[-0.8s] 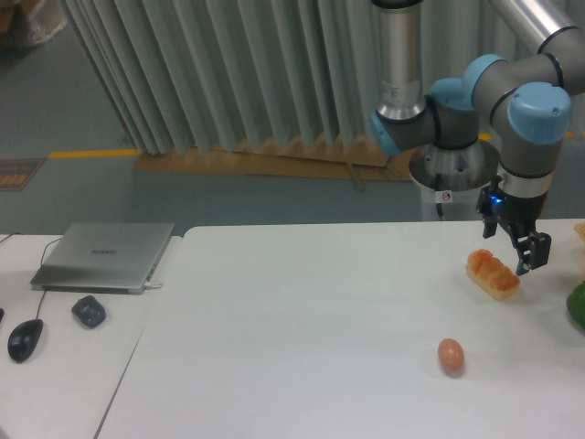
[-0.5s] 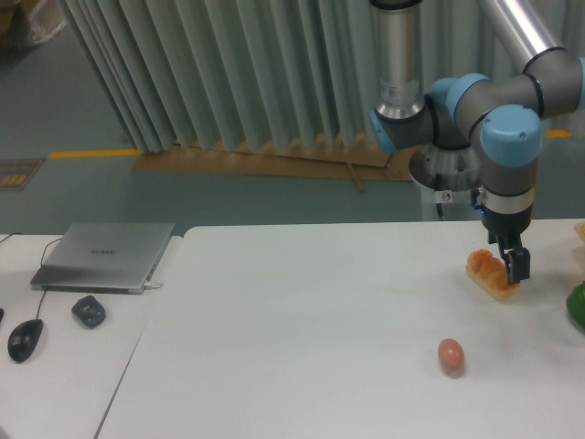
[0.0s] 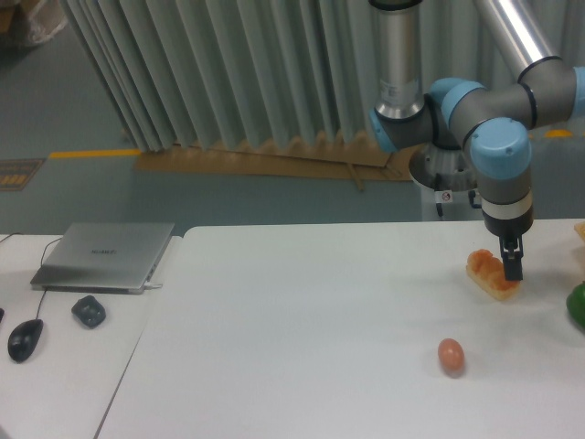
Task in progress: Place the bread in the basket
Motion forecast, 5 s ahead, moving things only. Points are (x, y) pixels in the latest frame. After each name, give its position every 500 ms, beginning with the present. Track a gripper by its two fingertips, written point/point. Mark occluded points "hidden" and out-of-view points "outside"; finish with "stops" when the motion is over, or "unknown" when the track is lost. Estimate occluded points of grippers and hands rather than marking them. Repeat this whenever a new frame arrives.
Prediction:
golden bread loaf: (493, 275) (493, 275) (493, 275) (493, 275) (493, 275) (493, 275) (493, 275) (493, 275) (497, 270) (509, 256) (547, 240)
gripper: (516, 278)/(514, 237) (496, 279)/(501, 238) (497, 299)/(499, 259) (502, 304)/(505, 265) (504, 298)/(511, 259) (505, 297)/(513, 258) (502, 297)/(509, 258) (503, 294)/(508, 265) (505, 289)/(508, 267) (522, 276)/(520, 253) (573, 255)/(564, 234)

